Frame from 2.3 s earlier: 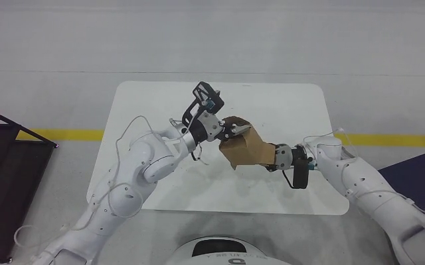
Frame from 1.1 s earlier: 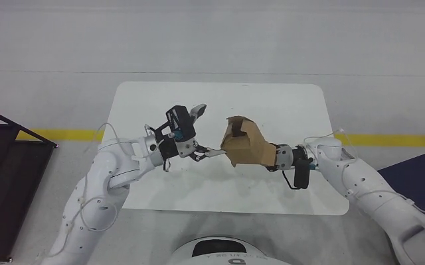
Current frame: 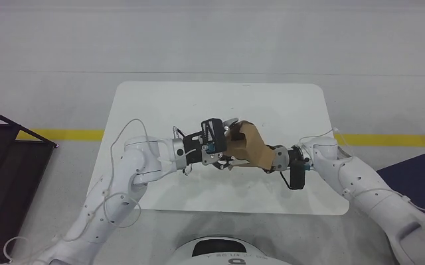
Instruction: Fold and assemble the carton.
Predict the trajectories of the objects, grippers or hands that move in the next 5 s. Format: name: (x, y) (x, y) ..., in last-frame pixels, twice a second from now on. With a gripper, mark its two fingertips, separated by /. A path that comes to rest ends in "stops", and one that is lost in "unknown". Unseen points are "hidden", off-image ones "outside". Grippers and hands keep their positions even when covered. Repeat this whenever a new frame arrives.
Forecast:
brown cardboard carton: (249, 146) (249, 149) (248, 152) (248, 155) (248, 159) (247, 162) (247, 163) (245, 163) (240, 164) (236, 165) (235, 170)
robot's left gripper: (239, 121)/(248, 167) (247, 136)/(249, 150) (245, 133)/(248, 153) (214, 97)/(220, 157) (225, 110)/(229, 141) (219, 101)/(224, 141) (226, 109)/(228, 148) (229, 111)/(228, 158) (229, 114)/(228, 160) (204, 91)/(216, 130) (199, 91)/(214, 129)
robot's right gripper: (246, 162)/(246, 162) (246, 162)/(246, 161) (248, 163)/(248, 162) (250, 172)/(250, 171) (252, 175)/(252, 175) (250, 175)/(250, 175) (253, 167)/(253, 167) (252, 165)/(252, 165) (248, 160)/(248, 160) (245, 156)/(245, 156) (245, 152)/(245, 152)

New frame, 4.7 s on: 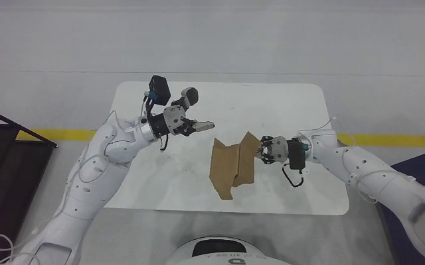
brown cardboard carton: (234, 165) (234, 159) (232, 140) (232, 137) (231, 137) (232, 137) (231, 137) (231, 137) (230, 137) (228, 133) (242, 121)
robot's left gripper: (198, 91)/(214, 128) (200, 90)/(216, 128) (213, 98)/(225, 143) (222, 111)/(225, 162) (225, 115)/(229, 162) (227, 119)/(232, 154) (221, 118)/(226, 161) (225, 128)/(227, 148) (227, 132)/(228, 146) (220, 115)/(224, 153) (198, 89)/(211, 126)
robot's right gripper: (245, 152)/(245, 151) (244, 146)/(243, 145) (245, 137)/(245, 137) (244, 138)/(244, 137) (243, 139)/(243, 138) (242, 140)/(242, 139) (243, 139)/(243, 139) (243, 138)/(243, 138) (243, 138)/(243, 138) (243, 138)/(243, 138) (248, 131)/(248, 130)

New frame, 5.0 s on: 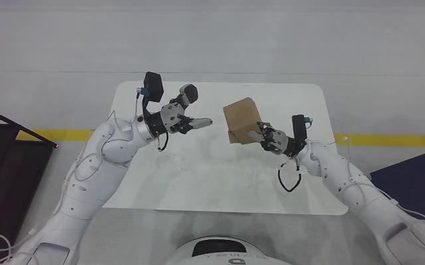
brown cardboard carton: (242, 121) (247, 112) (245, 121) (246, 138) (246, 155) (242, 157) (238, 159) (234, 160) stops
robot's left gripper: (198, 89)/(211, 126) (189, 89)/(210, 120) (189, 91)/(211, 121) (194, 95)/(215, 128) (198, 95)/(218, 128) (199, 96)/(220, 129) (199, 96)/(219, 128) (195, 97)/(216, 128) (196, 109)/(218, 142) (196, 109)/(217, 142) (194, 114)/(214, 145)
robot's right gripper: (248, 131)/(248, 130) (253, 121)/(253, 121) (247, 124)/(247, 124) (253, 148)/(253, 148) (252, 158)/(252, 158) (254, 174)/(254, 174) (232, 159)/(242, 160) (232, 127)/(242, 122) (271, 126)/(292, 111) (271, 130)/(296, 114) (258, 166)/(282, 142)

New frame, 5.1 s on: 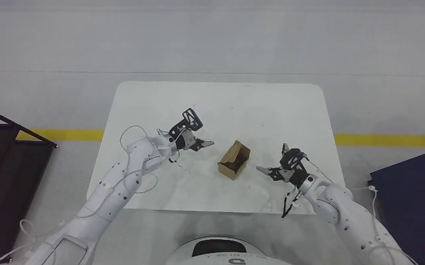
brown cardboard carton: (234, 160) (230, 158) (224, 153) (224, 153) (224, 153) (224, 153) (224, 153) (218, 149) stops
robot's left gripper: (195, 116)/(214, 146) (198, 121)/(216, 149) (190, 117)/(212, 137) (199, 120)/(215, 131) (198, 122)/(219, 132) (205, 134)/(228, 141) (210, 139)/(232, 146) (218, 138)/(225, 141) (218, 135)/(218, 135) (218, 134)/(218, 134) (215, 130)/(215, 130)
robot's right gripper: (256, 169)/(280, 145) (241, 158)/(266, 134) (235, 143)/(260, 119) (241, 147)/(267, 124) (246, 152)/(273, 129) (246, 153)/(272, 131) (246, 153)/(272, 131) (247, 152)/(273, 130) (245, 151)/(271, 128) (242, 151)/(268, 128) (240, 155)/(263, 127)

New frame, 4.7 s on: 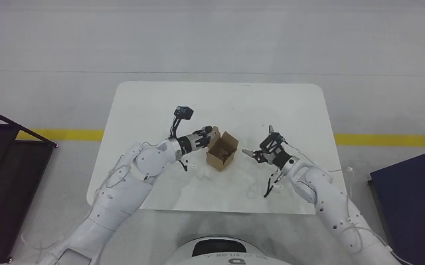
brown cardboard carton: (221, 151) (219, 148) (217, 146) (216, 147) (214, 145) stops
robot's left gripper: (217, 133)/(218, 133) (210, 128)/(210, 128) (204, 130)/(204, 130) (202, 133)/(202, 133) (201, 133)/(201, 133) (201, 131)/(201, 131) (203, 131)/(203, 131) (202, 131)/(202, 131) (190, 130)/(203, 125) (169, 134)/(194, 131) (184, 134)/(208, 132)
robot's right gripper: (242, 152)/(267, 127) (235, 158)/(257, 127) (220, 162)/(239, 129) (217, 153)/(239, 125) (218, 150)/(240, 123) (225, 128)/(253, 105) (220, 125)/(246, 102) (214, 138)/(235, 112) (220, 130)/(245, 106) (234, 139)/(260, 118) (225, 138)/(250, 117)

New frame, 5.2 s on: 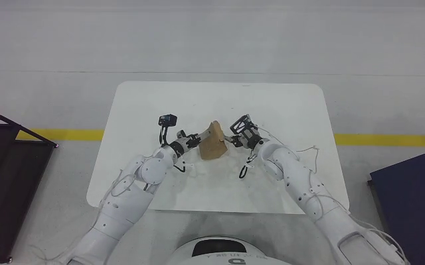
robot's right gripper: (222, 138)/(247, 116) (221, 139)/(246, 116) (224, 136)/(250, 114) (231, 139)/(257, 116) (227, 142)/(251, 118) (222, 143)/(246, 117) stops

